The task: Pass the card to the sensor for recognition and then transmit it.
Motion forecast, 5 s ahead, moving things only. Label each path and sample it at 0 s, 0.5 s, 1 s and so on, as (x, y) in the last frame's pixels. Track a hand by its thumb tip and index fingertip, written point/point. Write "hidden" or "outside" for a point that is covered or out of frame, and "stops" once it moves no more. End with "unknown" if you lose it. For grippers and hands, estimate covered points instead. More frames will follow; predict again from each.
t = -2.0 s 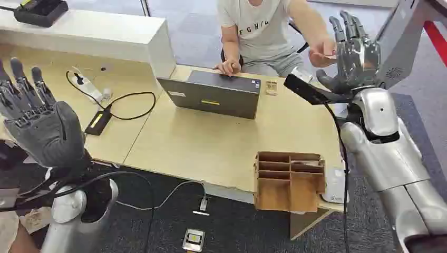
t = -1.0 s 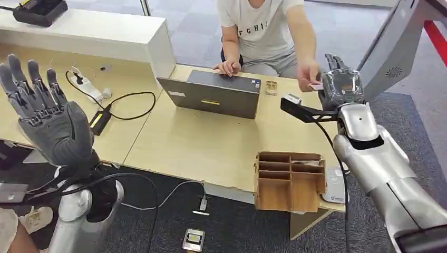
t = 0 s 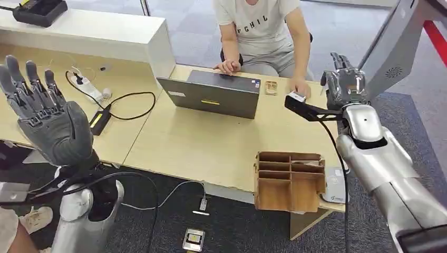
white card: (330, 85) (355, 96) (401, 138) (388, 160) (372, 171) (359, 184) (351, 189) (347, 183) (360, 139) (357, 92) (337, 75)
left robot hand: (71, 103)/(49, 71) (68, 107)/(43, 80) (59, 117)/(32, 91) (53, 122)/(24, 96) (48, 124)/(16, 96) (47, 124)/(16, 97) (45, 126)/(13, 97) (39, 126)/(5, 98) (35, 122)/(3, 92) (42, 114)/(14, 83) (47, 106)/(23, 75)
right robot hand: (328, 89)/(324, 75) (354, 101)/(353, 88) (391, 143)/(397, 131) (380, 166)/(381, 154) (365, 177)/(365, 165) (354, 189)/(354, 178) (347, 194)/(347, 183) (344, 189)/(344, 178) (353, 145)/(355, 132) (353, 99)/(350, 84) (334, 81)/(332, 68)
human hand on the right: (292, 92)/(299, 98) (288, 89)/(295, 97) (287, 88)/(294, 96) (287, 88)/(294, 96) (287, 88)/(294, 96) (288, 88)/(294, 97) (288, 88)/(294, 97) (288, 88)/(294, 97) (288, 88)/(294, 97) (288, 87)/(295, 95) (292, 78)/(300, 84)

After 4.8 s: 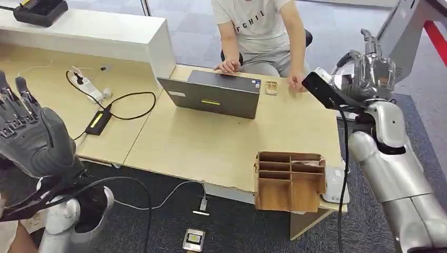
white card: (345, 71) (325, 80) (324, 84) (318, 85) (303, 83) (295, 84) (293, 85) (293, 88) stops
left robot hand: (45, 110)/(20, 79) (50, 101)/(27, 68) (65, 101)/(44, 67) (78, 102)/(59, 67) (80, 108)/(57, 75) (70, 117)/(41, 86) (66, 116)/(37, 81) (67, 109)/(40, 73) (69, 106)/(44, 70) (71, 107)/(46, 70) (74, 109)/(48, 71)
right robot hand: (339, 77)/(339, 64) (325, 87)/(321, 73) (324, 90)/(321, 78) (328, 95)/(332, 70) (335, 121)/(350, 71) (323, 162)/(343, 109) (295, 181)/(314, 132) (282, 191)/(290, 142) (283, 189)/(288, 144) (291, 188)/(299, 144) (299, 186)/(309, 144)
human hand on the right: (291, 85)/(297, 92) (293, 68)/(304, 72) (308, 73)/(315, 75) (313, 76)/(319, 79) (302, 76)/(308, 81) (292, 78)/(296, 86) (291, 81)/(294, 92) (292, 85)/(293, 94) stops

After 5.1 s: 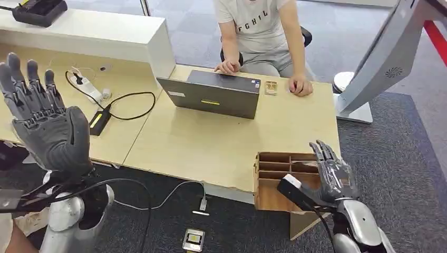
left robot hand: (74, 109)/(49, 71) (77, 108)/(52, 70) (79, 107)/(55, 70) (80, 106)/(57, 70) (81, 105)/(58, 69) (82, 104)/(59, 69) (82, 105)/(59, 70) (81, 107)/(57, 73) (77, 110)/(50, 75) stops
right robot hand: (300, 186)/(312, 144) (296, 176)/(305, 134) (292, 174)/(299, 133) (293, 170)/(298, 137) (298, 161)/(298, 141) (303, 151)/(299, 145) (309, 144)/(309, 130) (307, 163)/(318, 116) (303, 176)/(310, 128) (286, 187)/(287, 138) (287, 178)/(289, 135)

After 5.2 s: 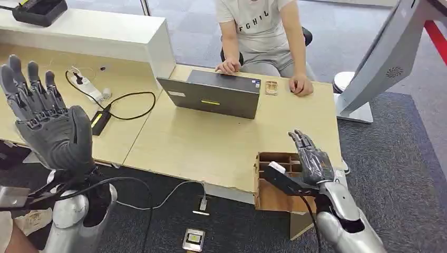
left robot hand: (75, 108)/(50, 73) (71, 112)/(42, 77) (65, 115)/(35, 80) (59, 117)/(28, 83) (55, 116)/(23, 83) (55, 119)/(23, 85) (56, 119)/(24, 86) (54, 117)/(23, 83) (57, 111)/(28, 76) (63, 109)/(37, 73) (67, 110)/(40, 73)
right robot hand: (288, 175)/(290, 133) (298, 163)/(299, 143) (304, 159)/(303, 151) (307, 160)/(306, 153) (314, 165)/(322, 126) (342, 160)/(356, 109) (335, 174)/(345, 123) (316, 186)/(320, 134) (305, 184)/(310, 136) (302, 181)/(305, 140) (303, 172)/(303, 148)

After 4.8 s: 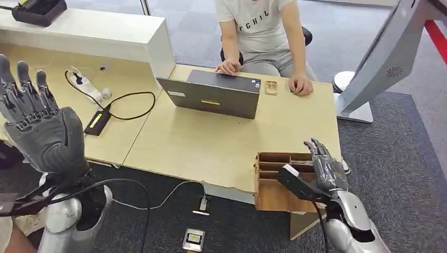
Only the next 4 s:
brown and white card: (306, 164) hidden hidden (312, 143) (337, 98) (336, 76) hidden hidden hidden
left robot hand: (66, 110)/(40, 73) (68, 111)/(40, 75) (68, 113)/(41, 75) (65, 113)/(37, 79) (67, 112)/(43, 76) (74, 107)/(52, 71) (78, 103)/(55, 67) (78, 101)/(52, 66) (79, 99)/(49, 64)
right robot hand: (302, 178)/(305, 143) (305, 162)/(298, 159) (305, 160)/(297, 157) (320, 140)/(314, 136) (342, 100)/(345, 90) (337, 79)/(337, 71) (328, 80)/(327, 66) (327, 87)/(332, 60) (326, 94)/(337, 54)
human hand on the right: (291, 87)/(295, 94) (291, 87)/(295, 94) (291, 87)/(295, 94) (291, 87)/(295, 94) (290, 85)/(294, 91) (297, 68)/(302, 74) (302, 62)/(309, 68) (303, 70)/(310, 77) (305, 79)/(312, 85)

